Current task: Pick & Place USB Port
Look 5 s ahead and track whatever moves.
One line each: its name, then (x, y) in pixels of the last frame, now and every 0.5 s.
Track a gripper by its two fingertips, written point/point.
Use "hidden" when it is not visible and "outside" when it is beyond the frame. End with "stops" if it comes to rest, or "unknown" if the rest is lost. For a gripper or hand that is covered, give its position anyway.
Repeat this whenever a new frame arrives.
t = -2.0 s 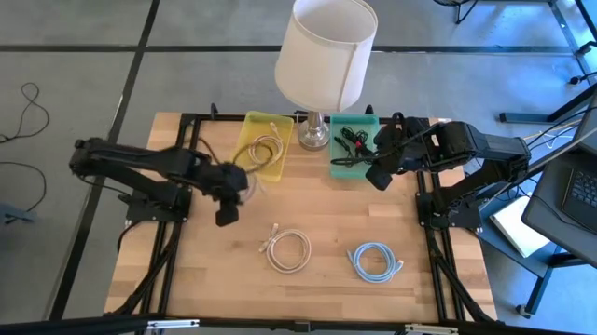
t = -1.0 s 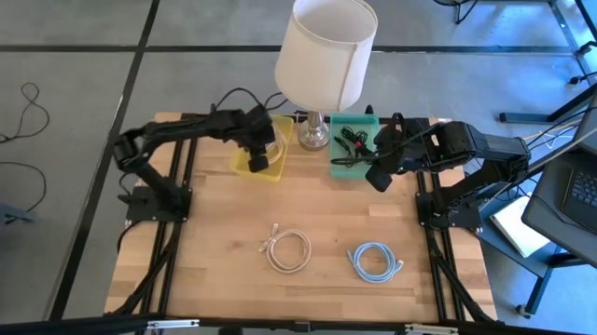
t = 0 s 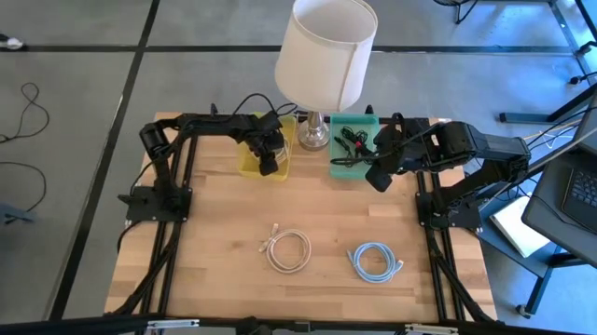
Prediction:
robot's left gripper: (274, 161)/(274, 162) (272, 156)/(274, 163) (263, 146)/(266, 157) (224, 162)/(229, 172) (254, 181)/(251, 191) (267, 234)/(266, 243) (282, 235)/(282, 246) (280, 216)/(279, 224) (285, 224)/(284, 231) (286, 235)/(285, 243) (288, 238)/(288, 239)
robot's right gripper: (370, 159)/(380, 147) (370, 159)/(380, 147) (370, 159)/(380, 147) (370, 158)/(380, 146) (377, 153)/(387, 140) (387, 152)/(397, 140) stops

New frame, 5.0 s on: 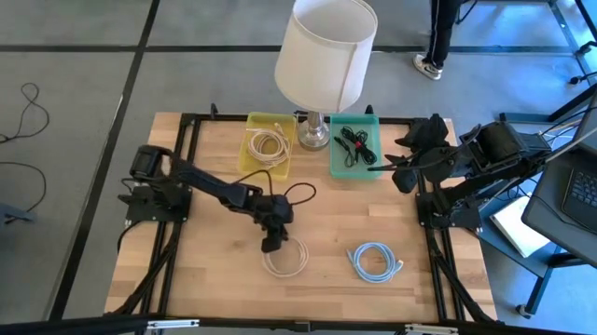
coiled white cable: (285, 255) (262, 211) (253, 170) (259, 154) (267, 146) (271, 146) stops
robot's left gripper: (288, 238)/(288, 239) (271, 200)/(271, 202) (239, 152)/(240, 153) (250, 130)/(251, 131) (261, 135)/(262, 136) (267, 134)/(268, 135) (266, 130)/(270, 136) (248, 119)/(253, 129) (225, 136)/(225, 143) (223, 178)/(217, 185) (205, 213)/(198, 221)
robot's right gripper: (386, 156)/(395, 142) (386, 158)/(395, 144) (386, 154)/(396, 141) (384, 155)/(394, 143) (383, 154)/(394, 142) (384, 155)/(394, 142) (384, 155)/(394, 142) (383, 157)/(393, 144) (384, 157)/(393, 143) (387, 177)/(394, 163) (384, 249)/(388, 237)

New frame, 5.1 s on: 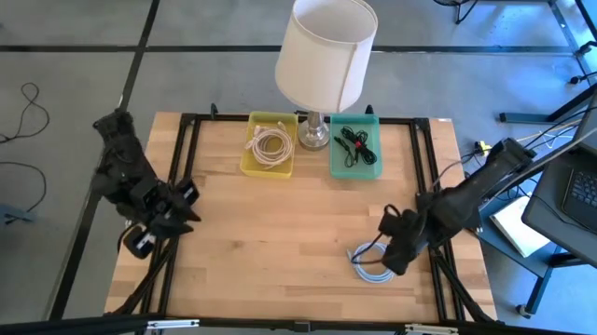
coiled blue cable: (375, 262) (375, 262) (374, 262) (367, 252) (356, 234) (337, 214) (305, 209) (287, 197) (278, 189) (272, 185) (268, 184)
robot's left gripper: (200, 221)/(193, 229) (193, 216)/(187, 224) (193, 215)/(188, 225) (199, 209)/(195, 219) (199, 204)/(196, 213) (201, 203)/(196, 212) (229, 195)/(223, 207) (262, 200)/(252, 214) (269, 199)/(259, 213) (269, 192)/(259, 205) (263, 204)/(261, 206)
robot's right gripper: (385, 255)/(390, 243) (377, 246)/(384, 236) (376, 252)/(382, 242) (374, 239)/(374, 239) (384, 222)/(385, 221) (349, 193)/(349, 192) (314, 182)/(314, 182) (293, 175)/(294, 174) (285, 160)/(285, 160) (278, 162)/(278, 161) (274, 159)/(275, 158)

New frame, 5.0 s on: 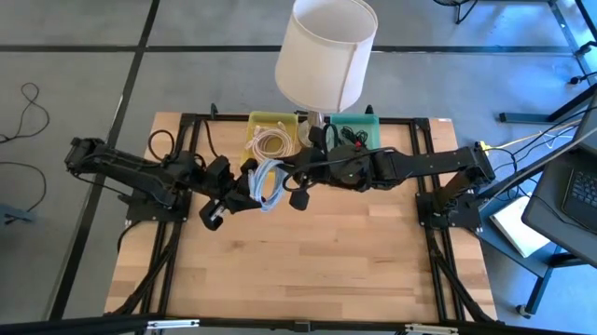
coiled blue cable: (268, 184) (267, 187) (258, 188) (263, 173) (267, 157) (271, 145) stops
robot's left gripper: (263, 204)/(261, 206) (263, 206)/(261, 208) (255, 205)/(253, 208) (263, 173)/(263, 175) (275, 155)/(276, 157) (279, 158)/(280, 159) (280, 152)/(282, 158) (272, 140)/(276, 151) (236, 140)/(236, 151) (199, 160)/(198, 161) (198, 171)/(197, 172)
robot's right gripper: (274, 159)/(275, 158) (274, 165)/(278, 150) (334, 179)/(346, 155) (356, 191)/(368, 171) (356, 194)/(367, 175) (357, 198)/(367, 179) (358, 202)/(367, 182) (358, 202)/(367, 182) (375, 194)/(384, 175) (387, 195)/(387, 193) (383, 200)/(384, 196)

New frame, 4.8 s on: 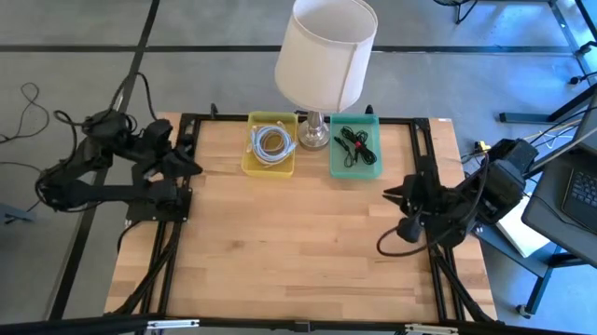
robot's left gripper: (203, 170)/(203, 170) (206, 178)/(206, 179) (227, 192)/(226, 194) (251, 217)/(249, 219) (256, 203)/(255, 206) (254, 194)/(254, 196) (248, 192)/(248, 195) (244, 188)/(244, 191) (244, 186)/(244, 189) (245, 175)/(245, 177) (235, 179)/(235, 182)
robot's right gripper: (383, 194)/(385, 191) (379, 210)/(379, 206) (368, 236)/(369, 232) (330, 239)/(330, 239) (325, 215)/(325, 211) (348, 211)/(348, 208) (356, 210)/(356, 207) (362, 212)/(362, 209) (362, 212)/(362, 209) (361, 208)/(361, 205) (373, 196)/(373, 193)

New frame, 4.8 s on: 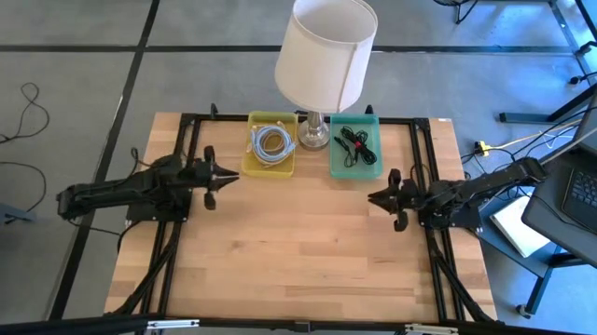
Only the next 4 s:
robot's left gripper: (240, 175)/(240, 178) (231, 186)/(231, 189) (231, 194)/(230, 197) (232, 190)/(231, 193) stops
robot's right gripper: (368, 201)/(367, 197) (381, 191)/(380, 188) (385, 189)/(384, 185) (376, 182)/(376, 179) (376, 175)/(377, 172) stops

